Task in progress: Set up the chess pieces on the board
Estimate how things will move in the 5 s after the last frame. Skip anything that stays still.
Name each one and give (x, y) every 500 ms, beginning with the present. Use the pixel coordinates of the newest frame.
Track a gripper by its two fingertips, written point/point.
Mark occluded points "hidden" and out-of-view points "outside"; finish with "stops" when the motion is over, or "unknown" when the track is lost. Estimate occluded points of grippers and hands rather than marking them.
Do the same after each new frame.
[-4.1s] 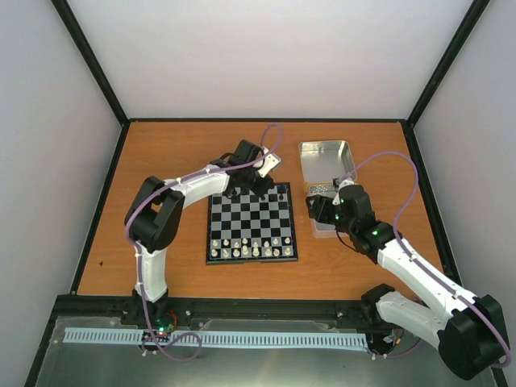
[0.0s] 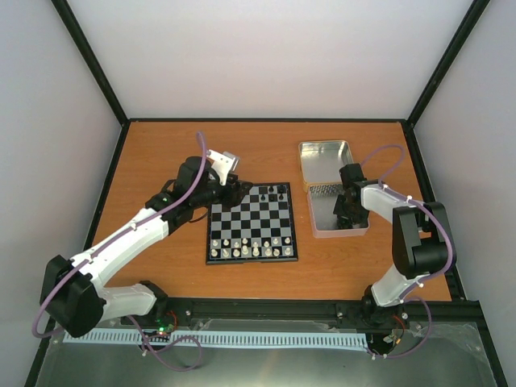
tall black chess piece: hidden hidden hidden hidden hidden hidden hidden (316, 169) (291, 178) (270, 191) (267, 199)
left gripper: (250, 189)/(253, 185) (253, 193)/(256, 188) (257, 196)/(259, 191) (260, 200)/(263, 193) (264, 203)/(266, 196) (265, 205)/(267, 198) (265, 205)/(267, 198) (261, 201)/(263, 195) (260, 193)/(263, 186) (265, 189)/(267, 183) (268, 194)/(270, 190)
right gripper: (339, 226)/(348, 226) (335, 219)/(343, 217) (330, 211)/(337, 208) (325, 204)/(331, 199) (320, 197)/(325, 190) (314, 194)/(319, 188) (312, 194)/(316, 188) (312, 183)/(316, 177) (290, 185)/(292, 180) (271, 198)/(272, 193) (267, 205)/(267, 200)

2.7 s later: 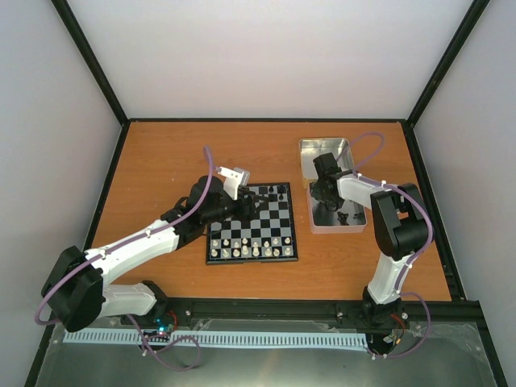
tall black chess piece: hidden hidden (316, 169) (275, 183) (268, 195) (267, 201) (267, 199) (267, 197) (267, 194) hidden hidden
left gripper: (265, 205)/(267, 198) (265, 205)/(267, 198) (259, 199)/(261, 193) (261, 189)/(264, 182) (267, 189)/(269, 185) (268, 195)/(270, 192) (266, 194)/(268, 191) (267, 196)/(268, 194) (265, 195)/(266, 193) (253, 197)/(257, 195) (253, 195)/(257, 194)
right gripper: (312, 194)/(317, 188) (313, 194)/(316, 188) (311, 176)/(315, 170) (276, 191)/(277, 187) (269, 202)/(269, 197) (267, 205)/(267, 201) (267, 204)/(268, 200) (268, 206)/(269, 195) (271, 211)/(274, 190) (297, 213)/(289, 195) (306, 215)/(298, 198)

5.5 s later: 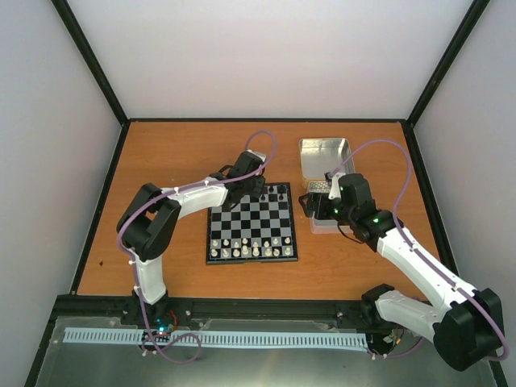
black chess piece: hidden hidden hidden hidden hidden (343, 219) hidden hidden hidden (337, 204) (335, 202)
left gripper: (254, 196)/(258, 196) (253, 197)/(258, 197) (252, 198)/(259, 198) (248, 197)/(256, 194) (242, 193)/(249, 185) (237, 190)/(242, 175) stops
right gripper: (306, 215)/(298, 198) (306, 215)/(298, 199) (306, 215)/(299, 199) (314, 216)/(310, 204) (326, 218)/(329, 212) (339, 220)/(348, 221) (333, 219)/(344, 221) (330, 212)/(340, 214) (329, 208)/(340, 212) (327, 199)/(338, 205) (326, 194)/(336, 201)

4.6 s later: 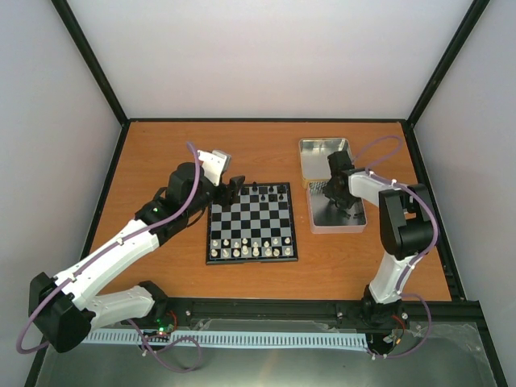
black chess piece: (337, 204) (335, 202) (335, 202) hidden hidden (313, 202) (311, 205) (311, 205) hidden hidden hidden
left gripper: (239, 192)/(245, 177) (240, 192)/(245, 177) (241, 192)/(245, 177) (242, 191)/(247, 177) (253, 193)/(259, 181) (294, 224)/(306, 214) (303, 217)/(313, 208) (306, 212)/(312, 206) (304, 212)/(308, 208) (300, 215)/(303, 212) (253, 218)/(256, 216)
right gripper: (327, 196)/(337, 202) (325, 194)/(336, 200) (324, 195)/(333, 200) (322, 196)/(328, 201) (321, 187)/(323, 183) (313, 202)/(313, 198) (312, 206)/(312, 201) (312, 208)/(311, 199) (317, 210)/(313, 196) (323, 212)/(316, 194) (328, 209)/(321, 199)

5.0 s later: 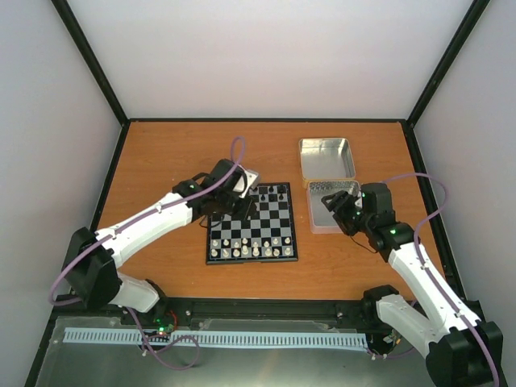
black chess piece: hidden (268, 229) (269, 238) hidden hidden (264, 189) stops
left gripper: (248, 219)/(252, 217) (267, 229)/(269, 226) (267, 238)/(269, 236) (259, 201)/(262, 199) (264, 187)/(268, 186) (262, 191)/(267, 191) (261, 193)/(269, 193) (264, 185)/(271, 185) (258, 182)/(265, 180) (246, 200)/(253, 190) (251, 206)/(258, 197)
right gripper: (328, 209)/(322, 199) (329, 210)/(324, 201) (329, 210)/(324, 201) (333, 213)/(330, 203) (335, 212)/(333, 202) (335, 212)/(333, 202) (335, 212)/(333, 202) (335, 212)/(332, 202) (333, 211)/(333, 204) (331, 209)/(339, 209) (334, 210)/(344, 211)

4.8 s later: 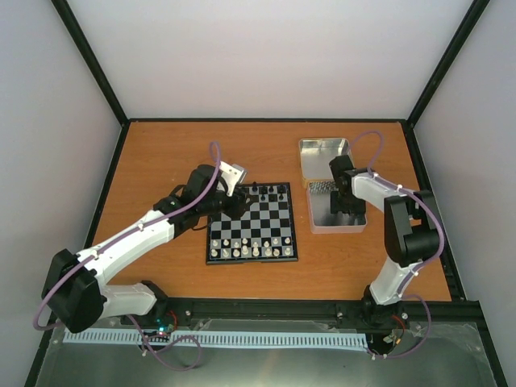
black pawn: (357, 216) (357, 216) (357, 216) (352, 213) (332, 203) (327, 202) (323, 202) (319, 202) hidden hidden hidden
left gripper: (251, 206)/(258, 198) (251, 206)/(258, 197) (251, 206)/(258, 197) (261, 207)/(268, 198) (301, 212)/(305, 206) (324, 212)/(322, 205) (324, 209)/(322, 203) (318, 206)/(319, 202) (243, 212)/(246, 211) (229, 204)/(233, 204) (225, 205)/(229, 205)
right gripper: (333, 212)/(343, 213) (335, 206)/(345, 207) (335, 204)/(345, 206) (334, 204)/(341, 204) (330, 201)/(333, 196) (330, 202)/(329, 196) (332, 204)/(329, 197) (335, 207)/(329, 198) (344, 203)/(339, 198) (346, 207)/(342, 201) (346, 207)/(342, 202)

